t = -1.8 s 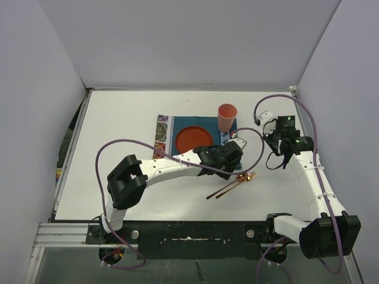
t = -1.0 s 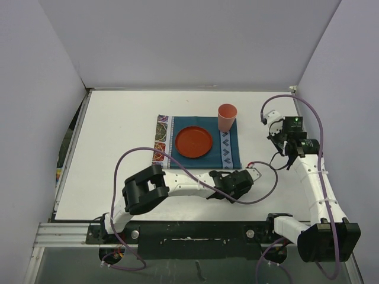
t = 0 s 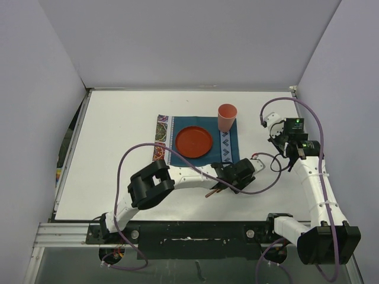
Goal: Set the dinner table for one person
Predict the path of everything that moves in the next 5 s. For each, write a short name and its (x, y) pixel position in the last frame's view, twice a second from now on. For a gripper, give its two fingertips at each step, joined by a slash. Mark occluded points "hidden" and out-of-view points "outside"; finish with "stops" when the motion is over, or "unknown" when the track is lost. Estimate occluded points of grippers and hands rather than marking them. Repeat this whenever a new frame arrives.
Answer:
gold fork: (237, 182) (236, 179) (237, 179) (238, 180) (238, 181) (238, 182) (238, 182) (238, 182) (239, 182) (227, 175) (205, 162)
robot's left gripper: (236, 180)/(240, 186) (237, 180)/(241, 185) (233, 173)/(237, 178) (231, 173)/(235, 178) (230, 177)/(234, 182) (234, 175)/(238, 181) (236, 179)/(240, 184) (234, 183)/(238, 188) (237, 183)/(238, 184) (237, 184)/(238, 184) (237, 179)/(237, 180)
robot's right gripper: (286, 148)/(287, 147) (284, 150)/(285, 149) (283, 150)/(284, 149) (283, 150)/(284, 149) (283, 152)/(284, 151) (282, 153)/(283, 152) stops

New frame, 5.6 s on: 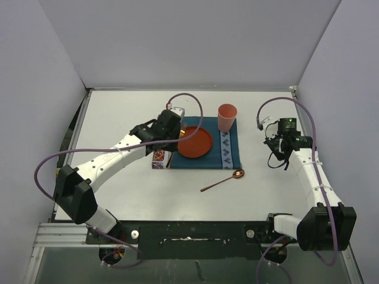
gold fork: (176, 145) (168, 148) stops
red plate: (194, 141) (194, 141) (194, 141) (194, 141) (194, 141) (195, 141) (199, 141) stops
robot's left gripper: (175, 146)/(175, 146) (168, 151)/(169, 151) (166, 139)/(166, 139) (165, 142)/(166, 142) (166, 142)/(167, 142) (165, 146)/(166, 146) (154, 148)/(173, 146) (146, 139)/(167, 136) (131, 146)/(154, 144) stops
robot's right gripper: (280, 154)/(281, 153) (279, 154)/(280, 153) (279, 155)/(280, 154) (279, 156)/(280, 155) (279, 156)/(280, 155) (279, 156)/(280, 155) (278, 156)/(279, 156) (266, 154)/(267, 154) (227, 153)/(233, 146) (215, 156)/(220, 149) (221, 140)/(228, 133)

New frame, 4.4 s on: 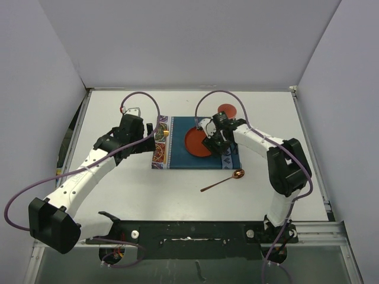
red plate: (203, 141) (202, 140) (202, 140) (202, 140) (200, 140) (196, 144) (194, 149) (194, 148) (195, 145) stops
robot's left gripper: (130, 147)/(152, 145) (130, 147)/(152, 145) (132, 147)/(154, 145) (132, 148)/(154, 146) (132, 150)/(154, 149) (132, 152)/(154, 150) (132, 151)/(154, 149) (133, 151)/(155, 149) (132, 155)/(153, 153) stops
robot's right gripper: (215, 156)/(220, 149) (220, 141)/(227, 133) (217, 142)/(225, 134) (215, 145)/(221, 139) (215, 144)/(219, 139) (208, 147)/(212, 143) (207, 147)/(211, 143) (206, 135)/(207, 135) (204, 132)/(204, 132) stops

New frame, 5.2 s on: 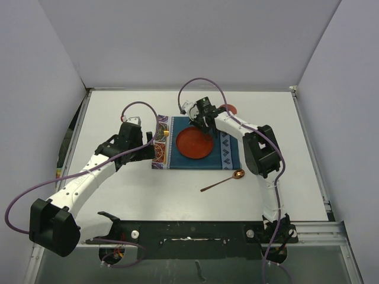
robot's left gripper: (131, 156)/(153, 154) (132, 156)/(153, 154) (133, 153)/(148, 152) (192, 182)/(201, 189) (202, 177)/(214, 193) (192, 184)/(204, 201) (212, 166)/(224, 183) (217, 169)/(228, 185) (219, 175)/(229, 190) (220, 172)/(230, 187) (222, 173)/(227, 179)
robot's right gripper: (201, 130)/(202, 129) (200, 132)/(204, 127) (200, 113)/(206, 105) (256, 115)/(261, 112) (271, 128)/(277, 125) (276, 132)/(282, 129) (276, 135)/(282, 131) (277, 135)/(283, 132) (278, 136)/(284, 132) (277, 139)/(283, 136) (277, 139)/(283, 136)

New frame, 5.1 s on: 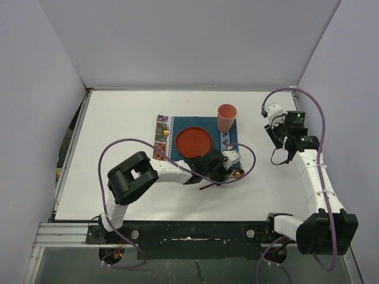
copper spoon: (223, 179) (224, 183) (223, 183) (219, 155) (216, 147) (218, 156) (222, 153) stops
robot's left gripper: (222, 173)/(227, 179) (226, 184)/(227, 185) (224, 185)/(225, 185) (236, 150)/(236, 151) (207, 149)/(208, 149) (224, 150)/(225, 150) (220, 155)/(221, 154) (225, 150)/(226, 150) (221, 150)/(222, 150) (222, 151)/(223, 151) (220, 151)/(226, 149)
robot's right gripper: (277, 139)/(283, 136) (276, 139)/(282, 135) (276, 138)/(282, 135) (276, 138)/(282, 135) (277, 136)/(284, 132) (277, 139)/(283, 135) (277, 140)/(283, 136) (276, 142)/(282, 139) (276, 145)/(282, 142) (276, 146)/(282, 143) (273, 148)/(279, 144)

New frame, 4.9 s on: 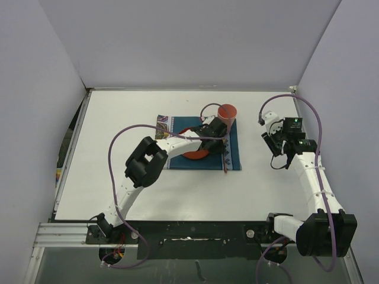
pink cup: (227, 117) (227, 117) (227, 117) (210, 111) (195, 106) (196, 106) (197, 105) (196, 105) (196, 105) (203, 104) (211, 103)
robot's left gripper: (221, 151)/(224, 150) (215, 154)/(232, 148) (187, 156)/(208, 154) (139, 158)/(162, 155) (141, 152)/(165, 152) (141, 81)/(156, 79) (176, 91)/(175, 92) (189, 97)/(190, 102) (172, 84)/(177, 89) (187, 97)/(193, 102) (191, 97)/(196, 103)
robot's right gripper: (274, 148)/(280, 144) (270, 144)/(278, 139) (235, 117)/(243, 112) (230, 107)/(238, 101) (219, 96)/(226, 89) (231, 121)/(239, 115) (241, 118)/(248, 111) (243, 121)/(250, 114) (234, 115)/(240, 105) (237, 110)/(243, 100) (238, 106)/(244, 95)

